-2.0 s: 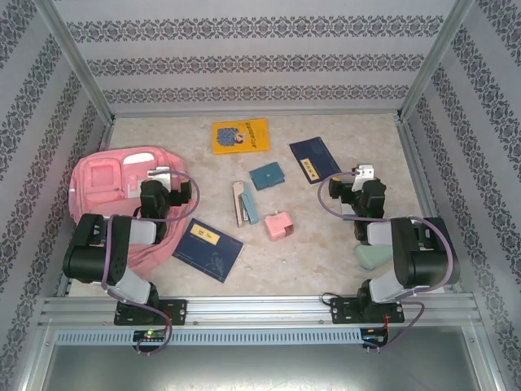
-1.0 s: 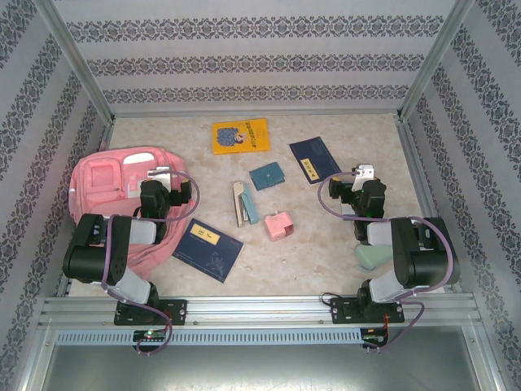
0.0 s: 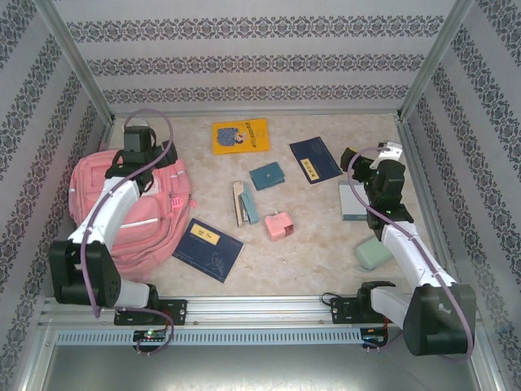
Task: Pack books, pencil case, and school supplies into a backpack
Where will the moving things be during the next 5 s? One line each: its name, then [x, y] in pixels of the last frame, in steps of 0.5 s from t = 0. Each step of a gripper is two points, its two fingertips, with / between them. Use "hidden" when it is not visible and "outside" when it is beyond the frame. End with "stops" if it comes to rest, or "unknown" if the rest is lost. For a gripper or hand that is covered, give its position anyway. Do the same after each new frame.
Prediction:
pink backpack: [129, 209] [129, 209] [142, 203] [160, 195] [178, 187] [179, 187] [177, 186] [172, 178] [171, 169] stops
large navy book with yellow label: [208, 250] [208, 250] [212, 251] [219, 253] [226, 256] stops
robot's left gripper: [143, 154]/[171, 147] [175, 175]/[191, 173] [182, 173]/[187, 173] [224, 168]/[225, 168] [235, 171]/[244, 174] [202, 181]/[214, 181] [185, 227]/[194, 224] [173, 224]/[181, 223] [169, 211]/[177, 210] [185, 200]/[197, 199] [207, 204]/[217, 203]
robot's right gripper: [351, 149]/[379, 157] [307, 169]/[335, 170] [289, 179]/[317, 176] [287, 179]/[315, 176] [278, 181]/[304, 178] [247, 166]/[263, 165] [226, 174]/[236, 175] [222, 189]/[232, 191] [227, 181]/[240, 183] [221, 182]/[234, 185] [219, 175]/[227, 179]

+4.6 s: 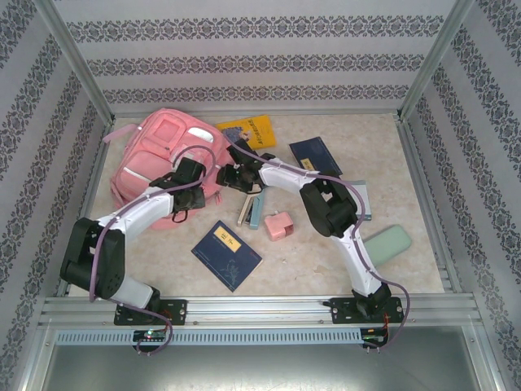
robot's left gripper: [190, 200]/[202, 198] [208, 205]/[218, 204] [211, 203]/[220, 202] [217, 195]/[224, 194] [217, 198]/[224, 198] [218, 197]/[223, 197] [216, 199]/[221, 199] [222, 198]/[223, 198] [222, 198]/[225, 198] [223, 198]/[224, 198] [208, 205]/[209, 205]
robot's right gripper: [221, 181]/[233, 185] [220, 177]/[226, 180] [222, 178]/[223, 179] [222, 178]/[223, 179] [222, 179]/[223, 179] [224, 179]/[224, 179] [224, 179]/[224, 179] [227, 178]/[227, 178] [227, 178]/[228, 178] [227, 177]/[227, 177] [233, 169]/[234, 170]

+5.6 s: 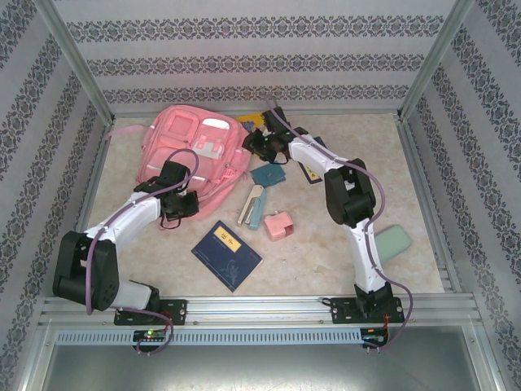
pink backpack: [193, 162] [198, 166] [202, 164] [210, 156] [221, 150] [220, 150] [220, 150] [213, 151] [198, 154] [189, 158] [189, 161]
teal wallet: [267, 176] [269, 175] [270, 174] [272, 173] [276, 171] [277, 171] stops
blue and cream stapler: [252, 208] [252, 208] [252, 208] [254, 208] [260, 209] stops
robot's left gripper: [196, 209]/[197, 209] [219, 208]/[219, 208] [223, 204]/[223, 204] [205, 200]/[206, 200] [229, 193]/[230, 193] [238, 195]/[239, 195] [234, 197]/[234, 197] [197, 184]/[197, 184] [177, 182]/[177, 181] [167, 202]/[175, 199] [177, 192]/[196, 184]
robot's right gripper: [246, 146]/[253, 152] [236, 175]/[247, 182] [234, 186]/[235, 186] [262, 147]/[262, 147] [268, 147]/[279, 153] [246, 182]/[256, 189] [246, 183]/[247, 184] [271, 168]/[271, 169] [264, 166]/[264, 166] [248, 165]/[254, 168] [262, 163]/[277, 168]

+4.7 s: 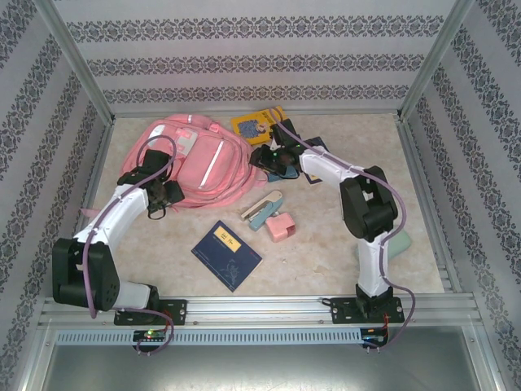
large navy book with yellow label: [227, 256] [227, 256] [227, 256] [227, 256] [227, 256] [228, 254] [231, 246] [230, 245] [224, 243] [218, 240] [212, 238]
robot's left gripper: [164, 202]/[180, 195] [190, 186]/[215, 179] [192, 198]/[219, 191] [182, 235]/[204, 221] [192, 261]/[204, 247] [205, 256]/[214, 246] [210, 241]/[223, 231] [207, 252]/[220, 242] [207, 251]/[219, 242] [213, 239]/[220, 233] [212, 240]/[214, 239]
robot's right gripper: [253, 162]/[262, 166] [275, 167]/[290, 172] [265, 185]/[281, 186] [244, 221]/[258, 216] [248, 251]/[260, 245] [248, 252]/[256, 248] [248, 250]/[256, 247] [247, 249]/[255, 247] [243, 250]/[250, 248] [232, 250]/[239, 249] [226, 247]/[234, 246]

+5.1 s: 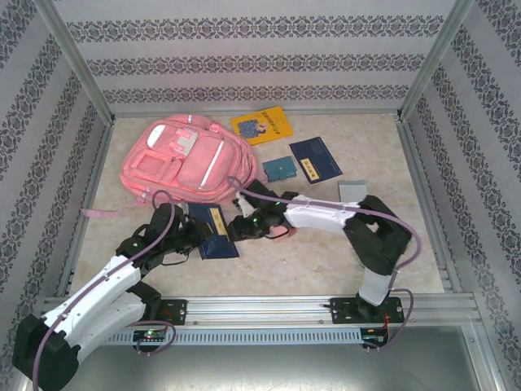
pink backpack: [190, 161] [190, 161] [190, 161] [190, 161] [190, 161] [191, 161] [195, 161] [197, 160] [199, 153] [203, 152] [205, 153]
large navy book with yellow label: [212, 231] [235, 192] [248, 180] [267, 180] [282, 183] [282, 180] [272, 169] [253, 157] [214, 146] hidden hidden
robot's left gripper: [212, 233]/[214, 231] [235, 194]/[237, 192] [247, 183]/[249, 181] [236, 172]/[245, 167] [224, 173]/[234, 173] [224, 169]/[234, 172] [225, 162]/[226, 163] [205, 132]/[206, 132] [200, 116]/[200, 116] stops
robot's right gripper: [230, 238]/[239, 237] [250, 181]/[260, 187] [256, 173]/[256, 173] [277, 171]/[278, 172] [296, 175]/[297, 176] [299, 179]/[300, 180] [289, 175]/[290, 176] [271, 149]/[272, 151] [229, 135]/[230, 137] [203, 149]/[204, 150] [194, 150]/[205, 158]

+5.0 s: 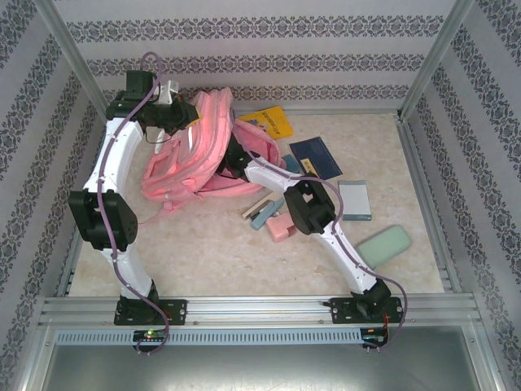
pink backpack: [207, 152] [182, 158] [177, 164] stops
small navy book with yellow label: [315, 160] [315, 160] [315, 160] [315, 160] [307, 166] [294, 174] [292, 174] [292, 174] [291, 174] [288, 172] [286, 170]
teal wallet: [282, 169] [282, 169] [282, 169] [282, 169] [274, 167] [261, 165] stops
robot's left gripper: [202, 116]/[202, 115] [189, 130]/[190, 130] [191, 145]/[196, 142] [205, 151]/[216, 145] [236, 158]/[247, 153] [255, 162]/[264, 159] [279, 163]/[286, 161] [283, 163]/[291, 162] [277, 162]/[285, 160] stops
robot's right gripper: [193, 149]/[204, 158] [223, 139]/[235, 148] [286, 152]/[299, 160] [314, 151]/[327, 158] [296, 166]/[307, 172] [268, 170]/[280, 176] [299, 172]/[312, 180] [299, 175]/[312, 183] [297, 177]/[308, 184] [296, 176]/[306, 184] [293, 170]/[299, 177]

